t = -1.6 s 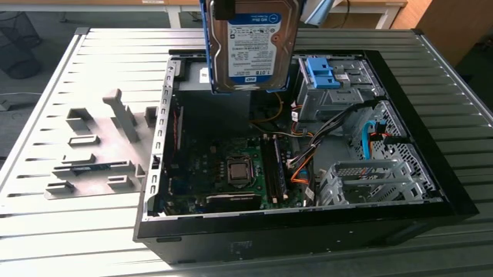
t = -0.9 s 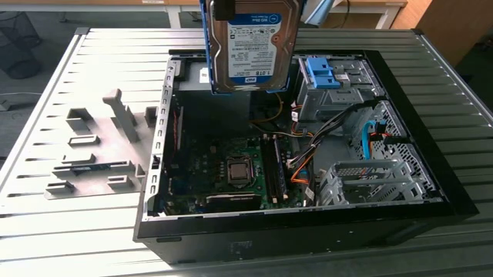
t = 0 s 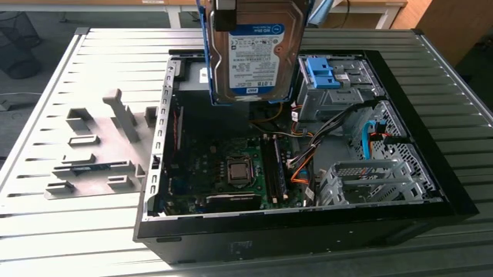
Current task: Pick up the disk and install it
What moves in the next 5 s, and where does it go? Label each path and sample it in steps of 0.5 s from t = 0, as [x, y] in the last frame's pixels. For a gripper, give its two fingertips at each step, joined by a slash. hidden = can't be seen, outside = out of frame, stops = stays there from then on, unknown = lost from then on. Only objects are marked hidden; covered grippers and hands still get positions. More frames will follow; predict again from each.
hard disk in blue caddy: [255, 48] [273, 53] [285, 57] [287, 62] [290, 66] [304, 69] [312, 73] [316, 79] [320, 86] [325, 92] [330, 93]
gripper: [230, 19]/[232, 33] [251, 23]/[255, 37] [257, 23]/[261, 37] [258, 27]/[262, 42] [264, 36]/[268, 51] [278, 38]/[283, 53] [286, 43]/[291, 58] [288, 50]/[294, 66] [290, 60]/[297, 77] [298, 63]/[304, 81] [302, 64]/[309, 81]

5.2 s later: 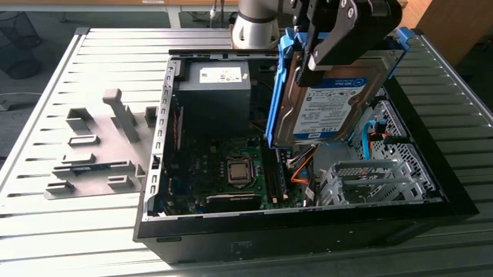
hard disk in blue caddy: [332, 93] [332, 93] [333, 95] [336, 98] [347, 101] [356, 105] [364, 109] [374, 113] [377, 114] stops
gripper: [302, 64]/[309, 82] [302, 64]/[309, 82] [302, 64]/[309, 82] [304, 69]/[311, 88] [318, 73]/[326, 91] [330, 77]/[338, 96] [337, 84]/[346, 103] [349, 88]/[359, 107] [353, 88]/[363, 107] stops

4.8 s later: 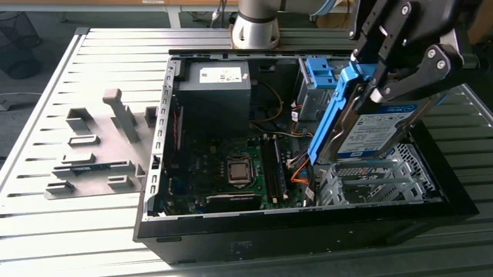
hard disk in blue caddy: [379, 114] [383, 114] [386, 115] [388, 116] [390, 117] [392, 118] [399, 120] [404, 122] [408, 124] [409, 126] [410, 128]
gripper: [354, 88]/[363, 107] [359, 88]/[369, 107] [361, 88]/[371, 107] [361, 88]/[371, 107] [361, 89]/[371, 108] [367, 92]/[377, 111] [376, 93]/[387, 112] [381, 95]/[392, 114] [386, 98]/[396, 117] [387, 101]/[397, 119] [388, 102]/[398, 121]

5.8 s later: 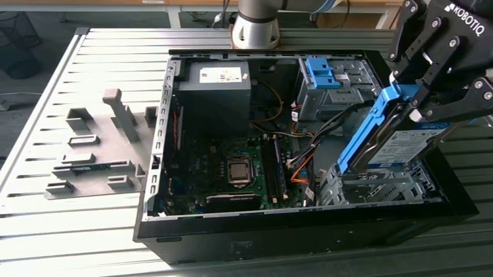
hard disk in blue caddy: [411, 130] [409, 132] [408, 135] [405, 137] [404, 139] [403, 140] [384, 160] [365, 181] [361, 185] stops
gripper: [389, 104]/[399, 123] [390, 107]/[399, 125] [388, 110]/[397, 128] [386, 113]/[395, 130] [384, 115]/[393, 133] [384, 116]/[392, 134] [383, 116]/[392, 134] [382, 114]/[393, 137] [378, 116]/[391, 143] [377, 128]/[384, 142] [377, 136]/[379, 142]

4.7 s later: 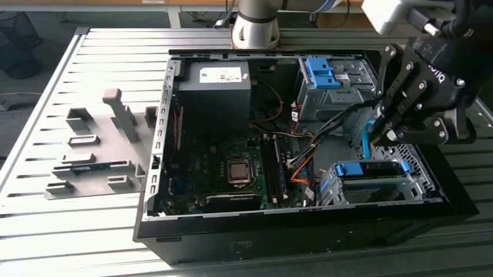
gripper: [377, 131]/[381, 141] [376, 138]/[378, 143] [373, 142]/[375, 147] [372, 143]/[374, 148] [373, 146]/[373, 146] [371, 149]/[371, 149] [369, 150]/[370, 151] [369, 150]/[369, 151] [369, 151]/[369, 151] [373, 150]/[373, 151] [387, 150]/[387, 150]

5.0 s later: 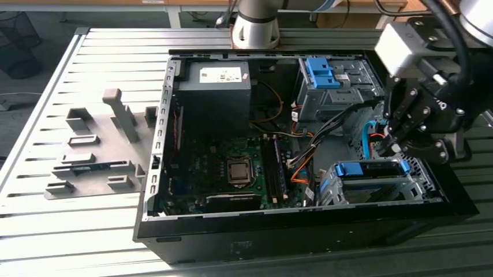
gripper: [387, 150]/[387, 150] [393, 149]/[394, 149] [393, 149]/[394, 149] [393, 149]/[394, 149] [392, 147]/[395, 151] [391, 145]/[396, 153] [390, 142]/[397, 156] [390, 142]/[397, 156] [395, 142]/[402, 155] [398, 139]/[405, 152] [397, 134]/[404, 146]

